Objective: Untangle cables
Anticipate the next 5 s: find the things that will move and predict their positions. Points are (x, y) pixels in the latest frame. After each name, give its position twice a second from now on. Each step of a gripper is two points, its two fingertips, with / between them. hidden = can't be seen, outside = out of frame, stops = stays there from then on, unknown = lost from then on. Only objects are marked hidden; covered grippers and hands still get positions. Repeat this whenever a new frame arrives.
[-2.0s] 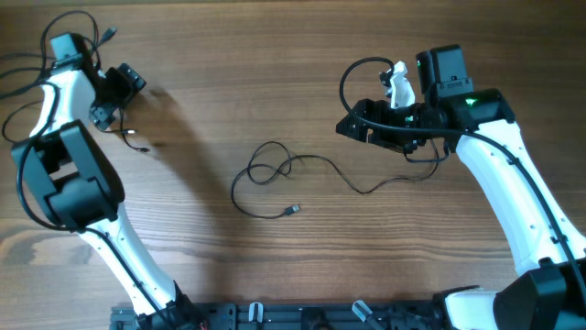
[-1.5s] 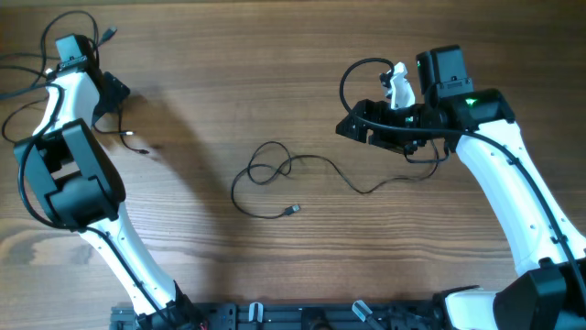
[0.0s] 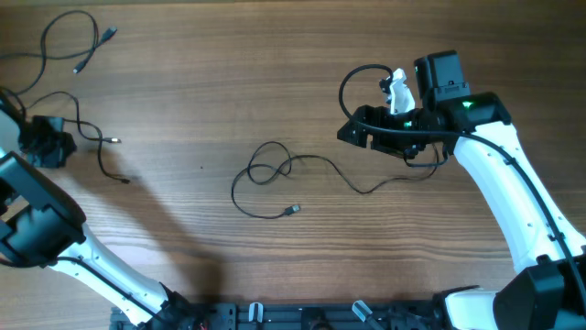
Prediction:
thin black cable: (71, 130) (79, 125) (86, 120) (93, 118) (84, 119) (58, 119) (41, 121) stops
long black USB cable: (316, 175) (316, 175) (316, 175) (316, 175) (316, 175) (316, 175) (316, 175) (316, 175) (316, 175) (316, 175) (337, 170)
robot's left gripper: (77, 149)/(77, 148) (106, 155)/(106, 155) (110, 128)/(110, 126) (39, 144)/(59, 108) (39, 147)/(68, 129) (26, 144)/(26, 144) outside/(15, 127) (78, 96)/(88, 59) (242, 148)/(274, 133) (283, 165)/(310, 158) (319, 143)/(319, 143)
robot's right gripper: (339, 136)/(371, 145) (339, 138)/(371, 145) (340, 142)/(372, 150) (340, 142)/(372, 151) (340, 143)/(373, 151) (341, 143)/(373, 151) (340, 142)/(373, 152) (358, 131)/(394, 145) (403, 131)/(441, 153) (399, 138)/(435, 161) (378, 144)/(411, 158)

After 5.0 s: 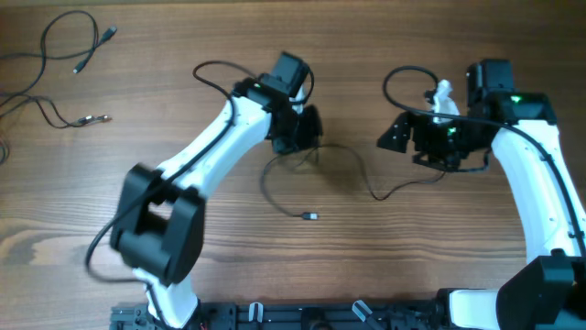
long black USB cable: (337, 170) (346, 149) (347, 154) (348, 159) (331, 154) (330, 155) (330, 154) (322, 163) (316, 155) (308, 156) (324, 190)
robot's left gripper: (319, 143)/(319, 143) (342, 123)/(342, 123) (318, 113)/(318, 113) (332, 123)/(332, 123) (310, 112)/(310, 112) (313, 113)/(313, 113) (304, 106)/(304, 106) (305, 108)/(305, 108) (236, 135)/(236, 135) (203, 130)/(203, 130) (280, 160)/(280, 160)
robot's right gripper: (378, 144)/(411, 158) (343, 121)/(365, 132) (336, 119)/(354, 128) (324, 129)/(343, 136) (322, 137)/(343, 145) (326, 143)/(340, 147) (325, 149)/(340, 136) (323, 140)/(323, 139) (357, 112)/(357, 112) (368, 113)/(371, 114) (334, 129)/(356, 120)

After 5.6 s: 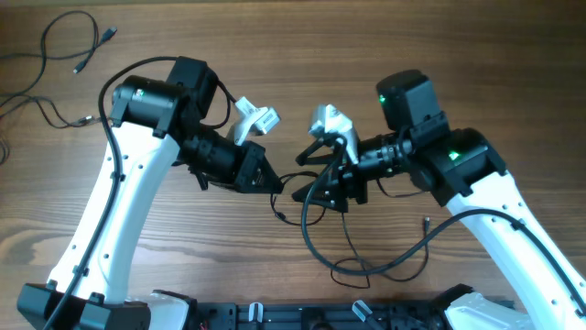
long black USB cable: (342, 231) (341, 236) (341, 235) (341, 232) (341, 212) (339, 196) (335, 192) (337, 194) (346, 199) (345, 194) (341, 185)
robot's left gripper: (281, 189)/(281, 189) (288, 199)/(288, 199) (283, 195)/(283, 195) (283, 195)/(283, 195) (283, 191)/(283, 191) (277, 178)/(277, 178) (281, 149)/(282, 149) (268, 149)/(268, 149) (279, 148)/(279, 148) (296, 157)/(296, 157) (283, 140)/(283, 140)
robot's right gripper: (294, 195)/(298, 162) (299, 182)/(303, 169) (295, 184)/(301, 159) (301, 181)/(303, 175) (298, 147)/(298, 147) (345, 109)/(345, 109) (352, 113)/(380, 125) (329, 116)/(363, 125) (319, 138)/(353, 122) (310, 149)/(330, 136) (310, 151)/(325, 141)

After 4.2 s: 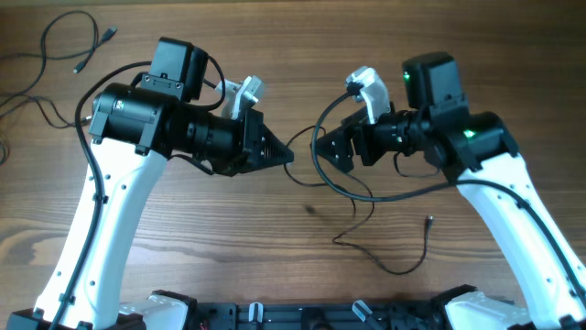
long black USB cable: (348, 200) (344, 191) (339, 181) (341, 170) (331, 163) (306, 169) (304, 173) (292, 171) (206, 175) (130, 183) (93, 201)
robot's left gripper: (290, 157)/(290, 157) (284, 145)/(284, 145) (283, 140)/(283, 140) (235, 153)/(256, 143) (264, 126)/(276, 92) (270, 122)/(276, 92) (272, 110)/(273, 103) (269, 84)/(269, 84) (163, 76)/(163, 76) (18, 162)/(18, 162) outside
robot's right gripper: (313, 147)/(341, 125) (317, 149)/(335, 138) (317, 145)/(317, 145) (343, 120)/(344, 120) (317, 116)/(317, 116) (270, 126)/(270, 126) (262, 129)/(262, 129) (275, 133)/(310, 124) (360, 118)/(400, 127) stops

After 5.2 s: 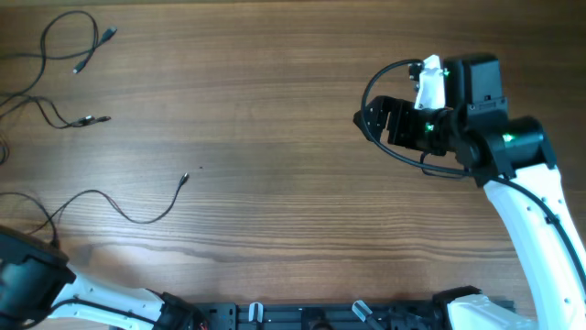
robot's left gripper: outside outside outside (194, 108)/(229, 89) (192, 157)/(245, 161) (191, 175)/(243, 177) stops
robot's right gripper: (356, 118)/(396, 127) (354, 118)/(394, 127) (355, 116)/(396, 125) (362, 136)/(405, 147) (362, 133)/(404, 143) (362, 133)/(404, 143) (385, 127)/(432, 137) (416, 126)/(469, 138) (425, 155)/(470, 159) (419, 166)/(466, 162) (416, 170)/(464, 167)

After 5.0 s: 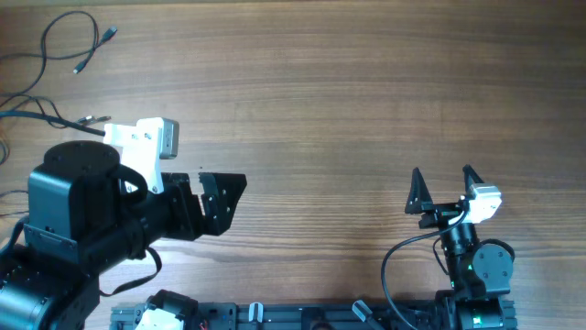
robot's left gripper: (190, 176)/(243, 178) (190, 176)/(243, 178) (189, 176)/(242, 178) (169, 180)/(224, 194) (189, 189)/(235, 212) (196, 178)/(240, 202) (193, 170)/(238, 195) (186, 170)/(231, 186) (175, 172)/(221, 181) (165, 173)/(212, 177) (165, 173)/(212, 177)

